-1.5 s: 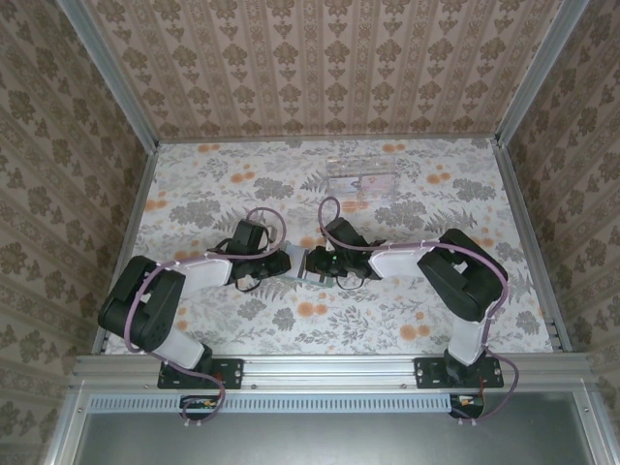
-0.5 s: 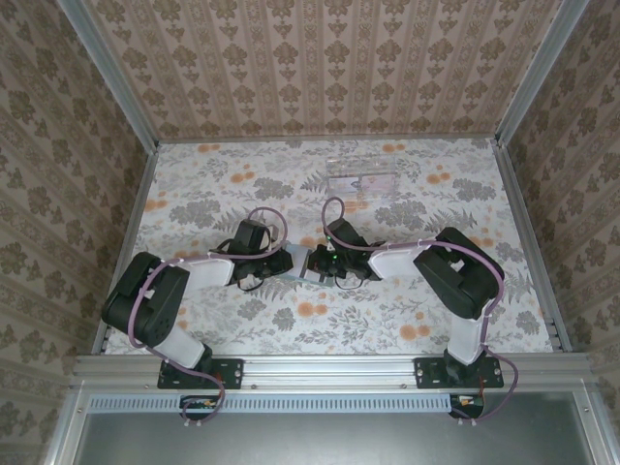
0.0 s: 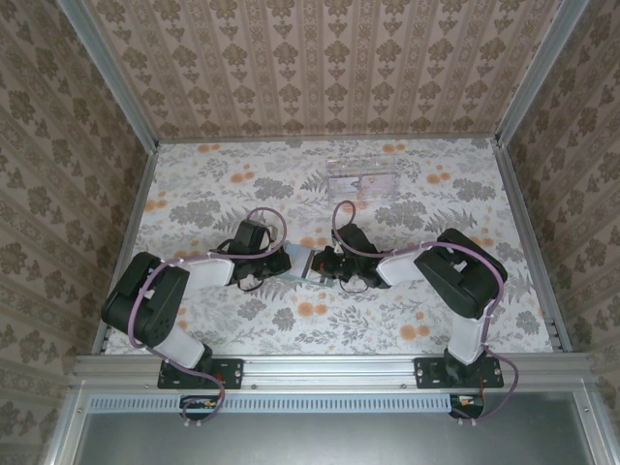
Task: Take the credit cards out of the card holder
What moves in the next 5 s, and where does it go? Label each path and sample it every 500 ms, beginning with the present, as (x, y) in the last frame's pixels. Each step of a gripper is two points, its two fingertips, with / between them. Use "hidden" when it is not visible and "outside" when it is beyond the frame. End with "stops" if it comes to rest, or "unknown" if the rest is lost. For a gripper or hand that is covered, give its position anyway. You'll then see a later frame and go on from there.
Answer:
white card with black stripe: (317, 265) (330, 264) (342, 262) (354, 252) (356, 204) hidden hidden (342, 195) (342, 194) hidden hidden
robot's left gripper: (288, 265)/(288, 264) (288, 265)/(288, 264) (288, 265)/(289, 265) (282, 263)/(290, 261) (259, 245)/(285, 242) (245, 261)/(270, 258) (243, 267)/(268, 264) stops
robot's right gripper: (312, 265)/(313, 266) (318, 267)/(318, 268) (335, 274)/(335, 274) (354, 254)/(354, 254) (356, 217)/(356, 217) (349, 183)/(350, 182) (348, 178)/(348, 177) (347, 186)/(347, 185) (347, 181)/(347, 181) (348, 185)/(348, 184) (347, 188)/(347, 179)

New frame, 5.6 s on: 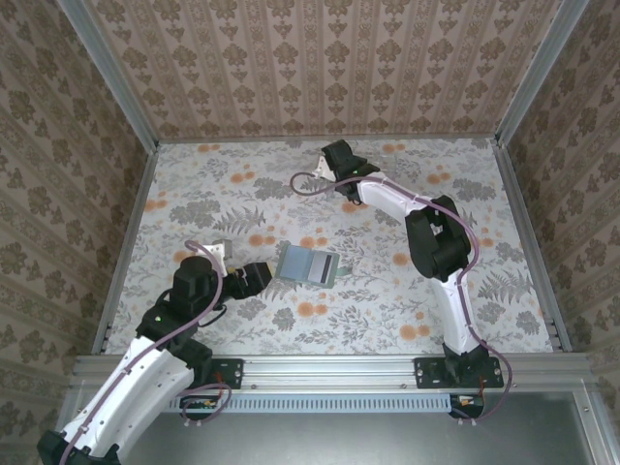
robot's left gripper: (242, 271)/(268, 267) (243, 271)/(269, 266) (243, 271)/(269, 266) (243, 272)/(269, 266) (243, 273)/(270, 267) (245, 272)/(271, 266) (259, 273)/(282, 267) (293, 267)/(308, 265) (296, 268)/(304, 267) (301, 267)/(308, 265) (301, 267)/(308, 266)
robot's right gripper: (352, 173)/(354, 165) (347, 184)/(353, 170) (348, 183)/(353, 170) (351, 166)/(357, 154) (350, 168)/(357, 156) (354, 167)/(365, 156) (360, 198)/(372, 196) (342, 272)/(347, 271) (329, 270)/(329, 270) stops

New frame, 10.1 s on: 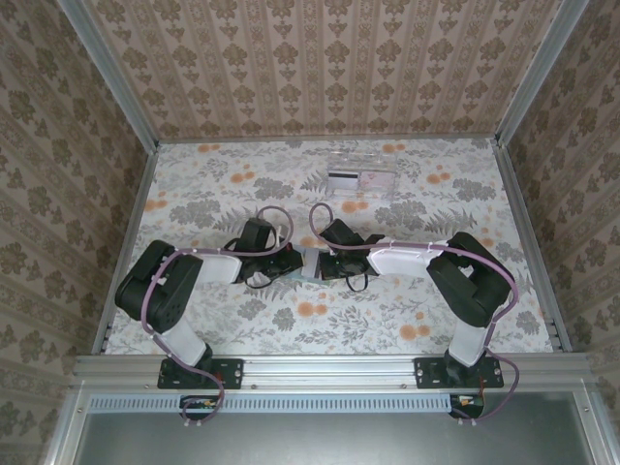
white card with black stripe: (314, 264) (312, 263) (312, 263) (312, 263) (312, 263) (312, 263) (310, 263) (306, 261) (300, 260) (292, 257) (285, 255)
robot's left gripper: (303, 263)/(303, 263) (300, 262)/(300, 262) (303, 263)/(303, 263) (303, 263)/(303, 263) (301, 263)/(305, 261) (301, 263)/(303, 262) (301, 262)/(301, 262) (296, 262)/(297, 262) (287, 259)/(287, 259) (275, 257)/(275, 257) (275, 250)/(275, 250)
robot's right gripper: (326, 269)/(327, 269) (326, 269)/(327, 269) (321, 266)/(322, 266) (322, 267)/(323, 267) (322, 268)/(323, 268) (322, 268)/(323, 268) (323, 269)/(323, 268) (323, 268)/(323, 268) (323, 268)/(323, 268) (323, 268)/(324, 268) (327, 250)/(336, 249)

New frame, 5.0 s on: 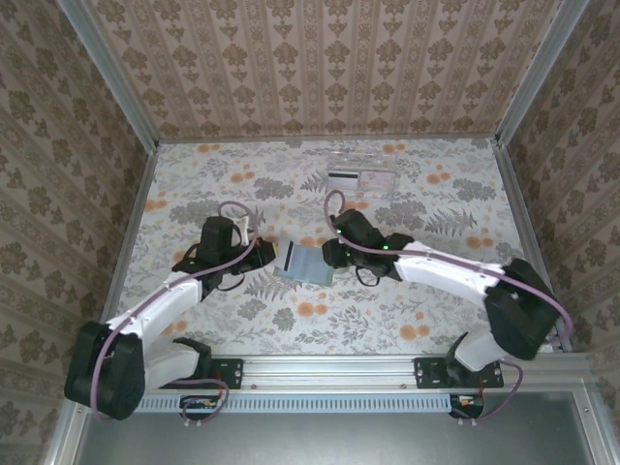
white card with black stripe: (285, 255) (299, 230) hidden hidden hidden hidden hidden hidden hidden hidden hidden
robot's left gripper: (275, 251)/(275, 250) (297, 230)/(297, 230) (328, 207)/(328, 207) (342, 187)/(342, 187) (343, 181)/(343, 181) (342, 181)/(342, 182) (342, 179)/(342, 179) stops
robot's right gripper: (327, 251)/(336, 249) (371, 237)/(406, 236) (400, 246)/(434, 249) stops

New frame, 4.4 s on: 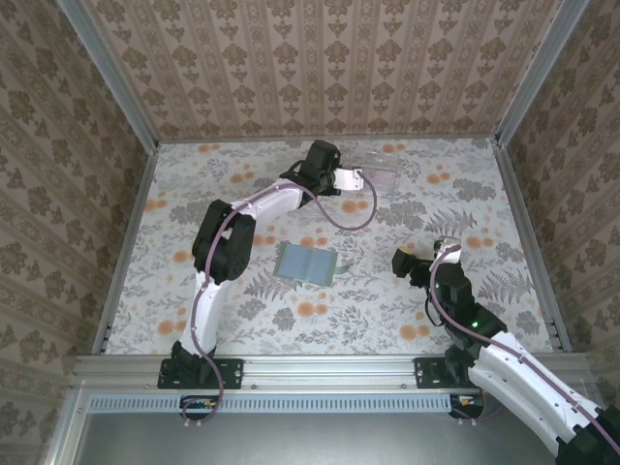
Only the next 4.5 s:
robot's left gripper: (338, 173)/(338, 173) (339, 176)/(339, 177) (339, 169)/(339, 180) (340, 157)/(341, 168) (338, 158)/(340, 170) (332, 145)/(341, 166) (206, 177)/(245, 181) (160, 228)/(194, 219) (178, 227)/(211, 222) (181, 225)/(215, 222)
robot's right gripper: (402, 249)/(434, 253) (401, 248)/(434, 253) (401, 248)/(434, 253) (400, 249)/(433, 254) (400, 248)/(433, 253) (402, 246)/(434, 251) (408, 233)/(444, 239) (418, 213)/(454, 216) (426, 217)/(460, 222) (423, 215)/(457, 219)

